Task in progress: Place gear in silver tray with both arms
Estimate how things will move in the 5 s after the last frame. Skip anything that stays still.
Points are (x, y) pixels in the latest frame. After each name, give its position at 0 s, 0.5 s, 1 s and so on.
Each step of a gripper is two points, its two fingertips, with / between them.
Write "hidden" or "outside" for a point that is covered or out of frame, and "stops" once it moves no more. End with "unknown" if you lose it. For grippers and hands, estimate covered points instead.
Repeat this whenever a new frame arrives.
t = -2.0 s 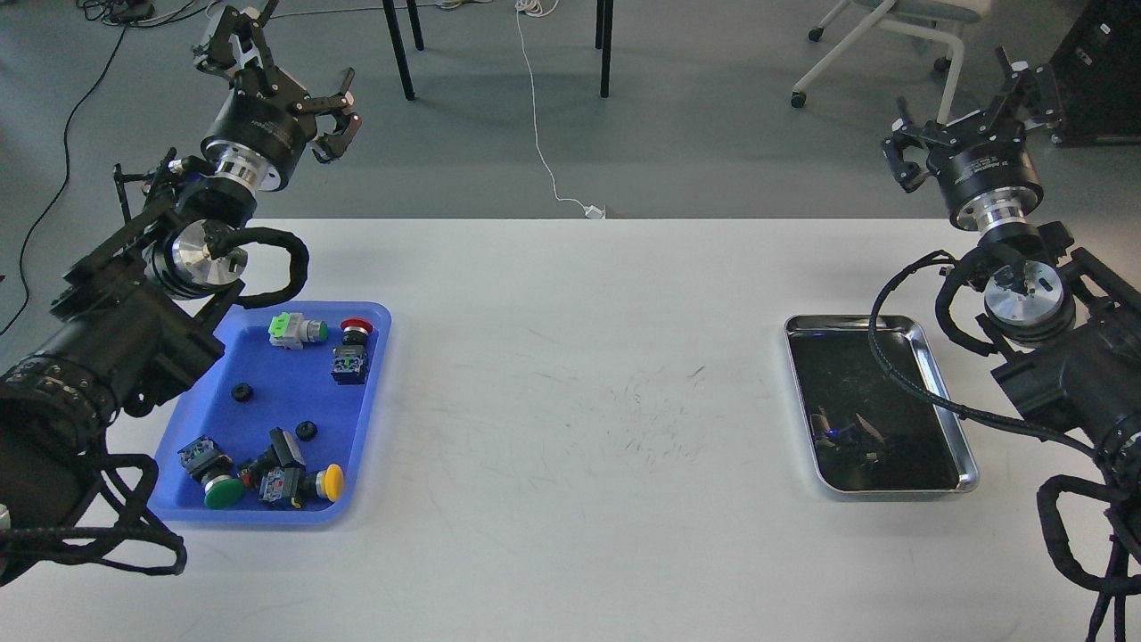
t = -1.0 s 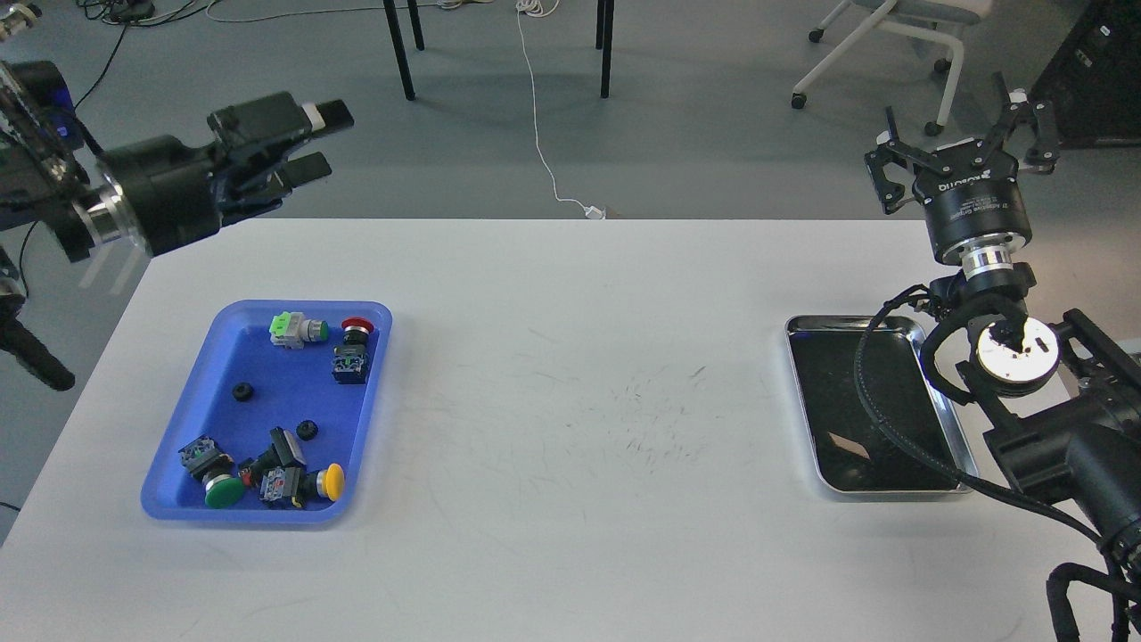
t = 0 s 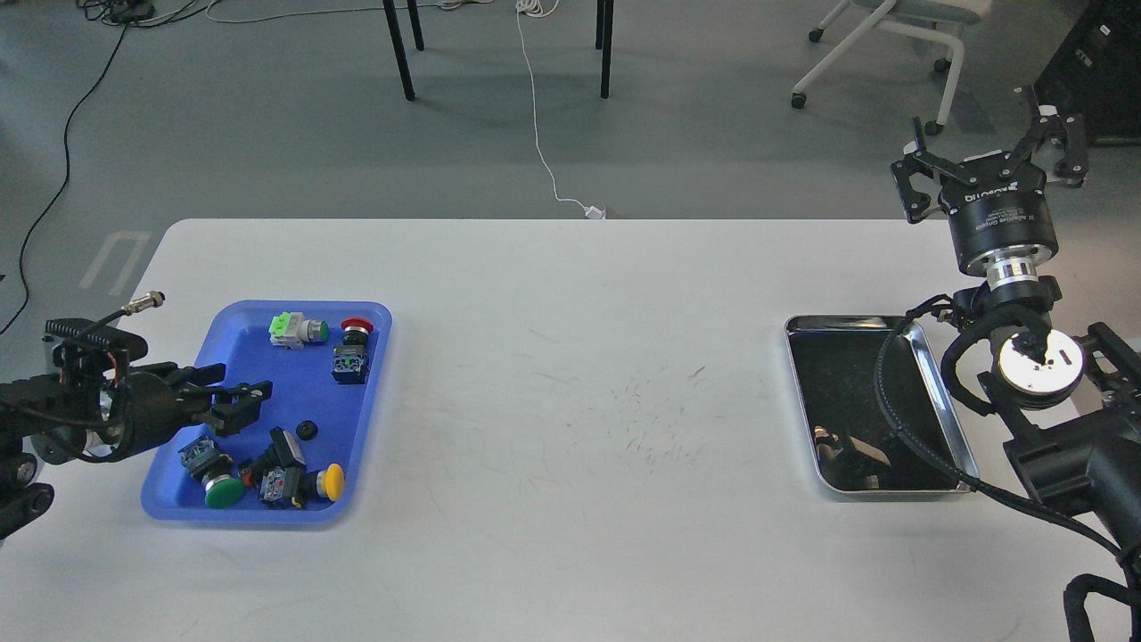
small black gear: (242, 392) hidden hidden hidden hidden hidden hidden hidden (656, 439) stops
robot's left gripper: (267, 387)/(224, 373) (272, 390)/(238, 380) (266, 396)/(249, 390) (259, 371)/(251, 369) (469, 246)/(462, 240) (688, 387)/(683, 378) (693, 437)/(688, 428) (669, 459)/(651, 426) (685, 332)/(649, 313) (462, 69)/(470, 141) (302, 17)/(364, 89)
robot's right gripper: (1023, 89)/(921, 118) (1025, 85)/(922, 115) (1025, 84)/(922, 113) (1045, 76)/(939, 105) (1138, 9)/(1016, 52) outside outside outside/(1014, 9) outside/(1010, 23) outside/(881, 72) (769, 26)/(769, 104)

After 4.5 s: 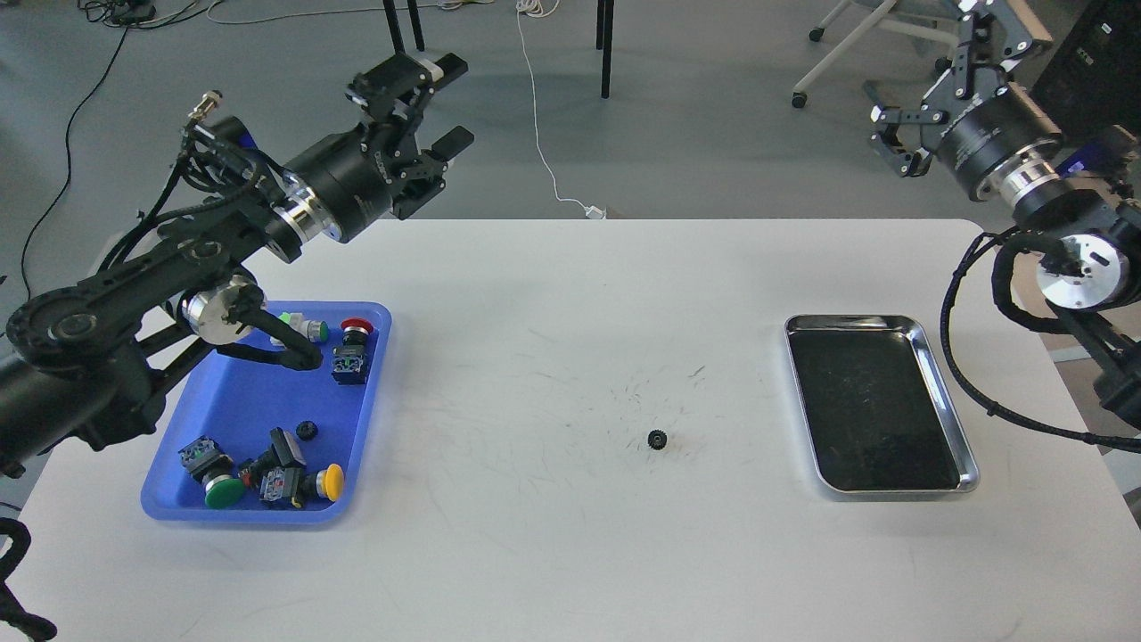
robot's left gripper: (438, 52)/(457, 130) (299, 20)/(361, 91) (280, 46)/(344, 113) (268, 33)/(336, 101) (265, 38)/(333, 106) (241, 31)/(311, 101) (229, 28)/(299, 99) (215, 24)/(287, 95) (200, 22)/(273, 94) (201, 24)/(274, 95) (208, 27)/(279, 99)
robot's right gripper: (922, 2)/(860, 85) (759, 32)/(764, 107) (608, 263)/(661, 264) (628, 412)/(666, 388) (636, 427)/(667, 397) (635, 451)/(663, 425) (642, 454)/(663, 432) (656, 450)/(670, 435) (665, 430)/(672, 422) (757, 366)/(764, 357) (904, 432)/(912, 423)

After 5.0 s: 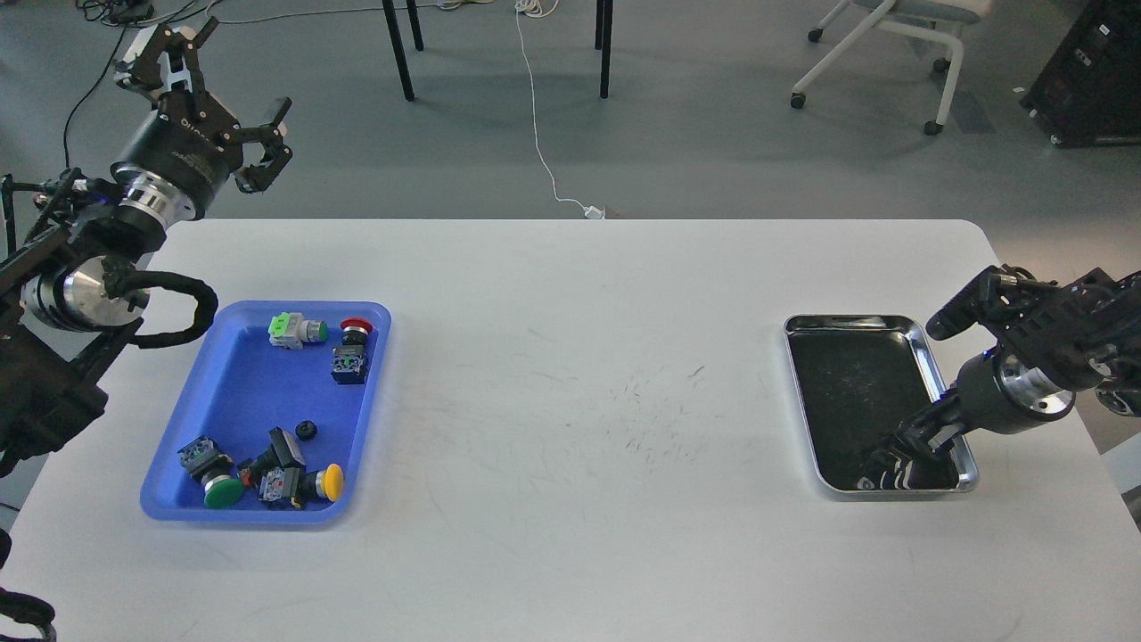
robot's left gripper: (208, 28)/(279, 99) (216, 25)/(287, 96) (224, 9)/(294, 83) (183, 22)/(245, 102) (377, 160)/(354, 210) (388, 330)/(341, 305) (387, 360)/(347, 330) (362, 405)/(326, 379) (333, 443)/(297, 418) (310, 436)/(285, 419) (306, 438)/(283, 423)
robot's right gripper: (906, 434)/(914, 425) (895, 450)/(912, 433) (824, 408)/(864, 373) (712, 54)/(758, 77) outside/(755, 40) (850, 100)/(788, 168) (859, 148)/(795, 211) (853, 149)/(789, 212) (849, 147)/(785, 210) stops

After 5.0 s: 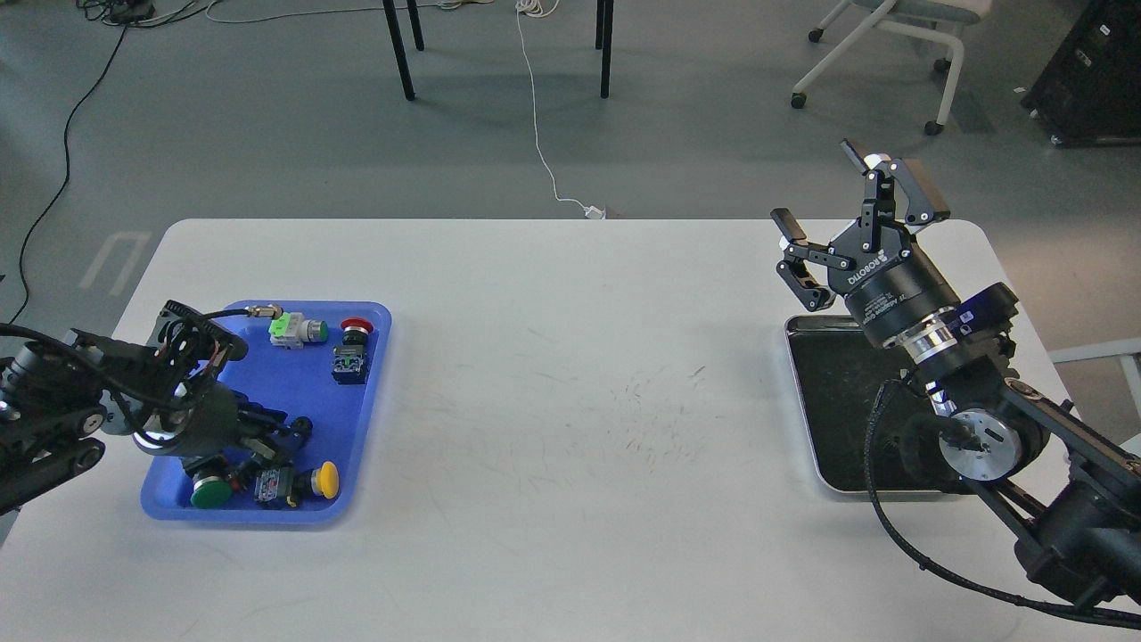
small black gear: (301, 426) hidden hidden hidden hidden hidden hidden hidden (653, 440) stops
robot's left gripper: (306, 438)/(283, 422) (307, 432)/(299, 427) (330, 386)/(321, 379) (512, 342)/(502, 335) (651, 390)/(642, 381) (698, 446)/(688, 434) (644, 443)/(635, 432) (672, 462)/(640, 428) (731, 339)/(681, 340) (504, 75)/(523, 157) (280, 22)/(353, 89)
robot's right gripper: (845, 143)/(780, 206) (846, 141)/(780, 205) (881, 112)/(809, 176) (1038, 22)/(931, 89) outside outside outside/(852, 6) outside/(845, 4) outside/(900, 6) outside/(821, 54) (628, 133)/(661, 172)

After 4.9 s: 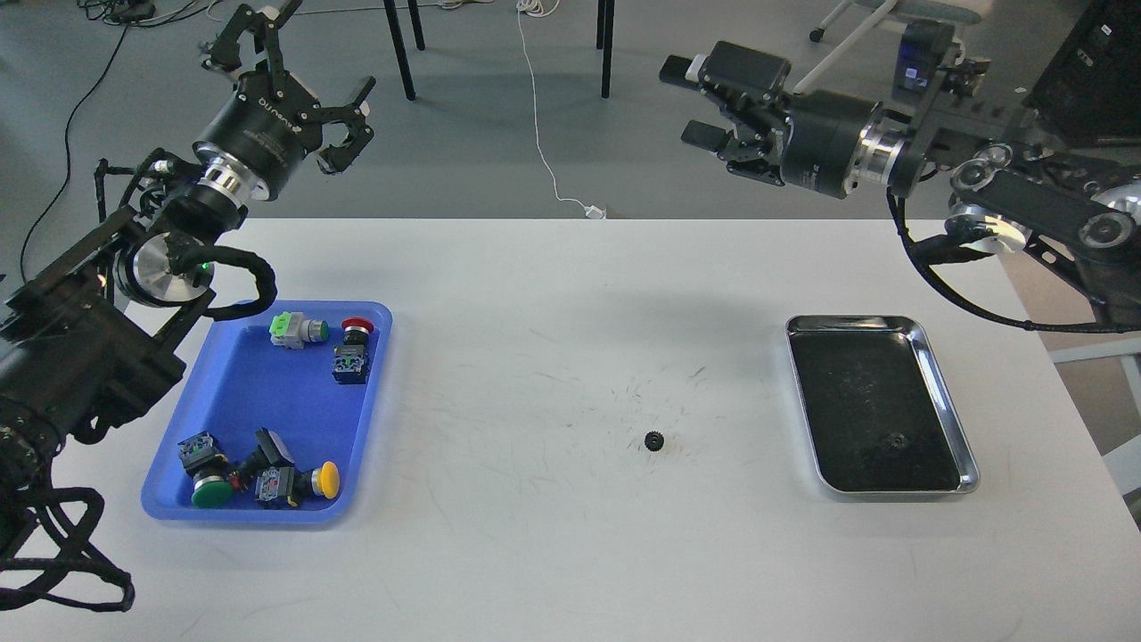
small black gear: (653, 440) (653, 440) (653, 440) hidden hidden hidden hidden hidden (861, 376) stops
robot's left gripper: (293, 10)/(364, 80) (251, 24)/(326, 91) (246, 20)/(319, 89) (227, 21)/(301, 91) (218, 16)/(293, 87) (198, 10)/(275, 81) (192, 9)/(271, 80) (198, 11)/(275, 83) stops
robot's right gripper: (662, 76)/(683, 133) (590, 369)/(633, 341) (629, 438)/(653, 405) (637, 464)/(655, 430) (642, 458)/(652, 438) (649, 447)/(655, 433) (691, 378)/(699, 364) (843, 351)/(853, 337) (863, 380)/(878, 360) (810, 310)/(857, 268) (781, 82)/(827, 101)

